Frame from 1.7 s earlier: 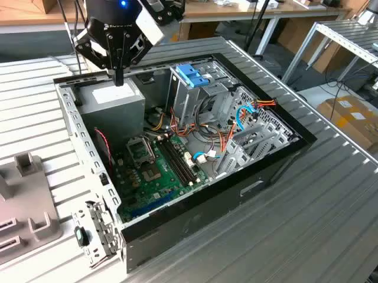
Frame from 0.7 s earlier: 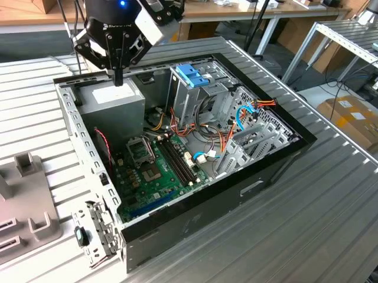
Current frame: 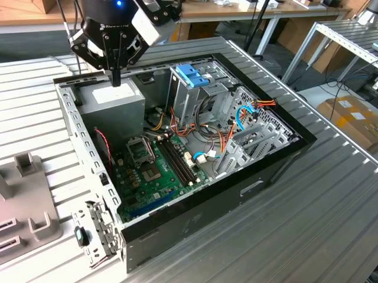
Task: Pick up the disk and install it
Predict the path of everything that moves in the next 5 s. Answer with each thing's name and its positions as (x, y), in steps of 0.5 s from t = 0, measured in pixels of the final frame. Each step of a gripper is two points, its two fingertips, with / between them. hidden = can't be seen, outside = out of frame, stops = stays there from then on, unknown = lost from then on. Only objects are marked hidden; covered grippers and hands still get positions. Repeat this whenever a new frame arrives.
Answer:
gripper: (118, 85)/(118, 85) (116, 85)/(116, 85) (112, 86)/(111, 86) (107, 87)/(107, 87) (103, 88)/(103, 88) (97, 89)/(97, 89) (93, 90)/(93, 90) (89, 91)/(88, 91) (85, 92)/(85, 92) (82, 93)/(81, 93) (80, 93)/(79, 93)

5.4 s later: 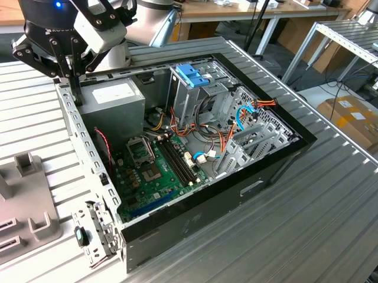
gripper: (80, 93)/(79, 93) (80, 93)/(79, 93) (78, 94)/(78, 94) (74, 94)/(74, 94) (68, 96)/(68, 96) (64, 97)/(64, 97) (61, 97)/(61, 97) (58, 98)/(58, 98) (55, 99)/(55, 99) (52, 99)/(51, 99) (49, 100)/(48, 100)

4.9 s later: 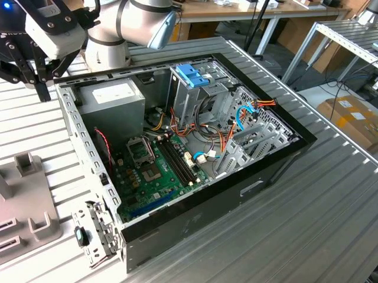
gripper: (49, 100)/(49, 100) (46, 101)/(46, 101) (44, 101)/(43, 101) (43, 101)/(43, 101) (42, 101)/(42, 101) (41, 102)/(41, 102) (40, 102)/(39, 102) (39, 102)/(38, 102) (37, 102)/(37, 103) (35, 103)/(35, 103) (33, 103)/(33, 103)

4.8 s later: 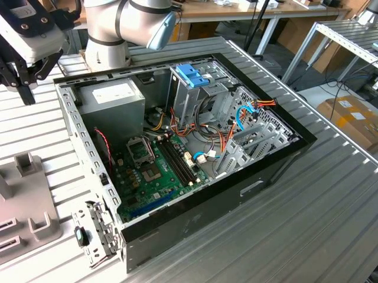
gripper: (34, 103)/(34, 103) (32, 104)/(32, 104) (31, 104)/(30, 104) (29, 104)/(28, 104) (27, 105)/(27, 105) (24, 105)/(24, 105) (19, 106)/(19, 106) (16, 107)/(15, 107) (12, 108)/(11, 108) (8, 109)/(7, 109) (4, 110)/(4, 110)

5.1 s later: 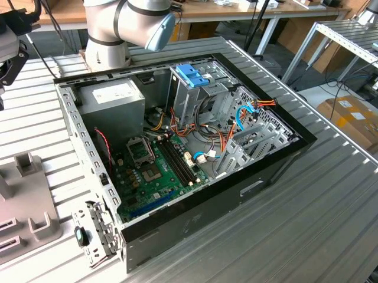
gripper: (3, 110)/(3, 110) outside outside outside outside outside outside outside outside outside outside

